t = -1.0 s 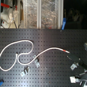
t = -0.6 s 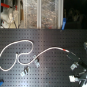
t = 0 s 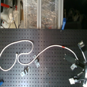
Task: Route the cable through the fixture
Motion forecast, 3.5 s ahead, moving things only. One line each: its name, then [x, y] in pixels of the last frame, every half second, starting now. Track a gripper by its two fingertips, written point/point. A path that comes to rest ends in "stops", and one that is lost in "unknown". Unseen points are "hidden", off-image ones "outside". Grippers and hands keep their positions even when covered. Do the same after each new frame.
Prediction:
white cable with red band: [30, 53] [30, 52] [30, 52] [30, 51] [30, 51] [30, 51] stops
robot's right gripper: [80, 64]/[80, 63] [76, 61]/[77, 60] [75, 61]/[75, 60] [73, 61]/[74, 61] [73, 59]/[73, 58] [71, 60]/[71, 59] [70, 59]/[71, 58] [70, 57]/[70, 56]

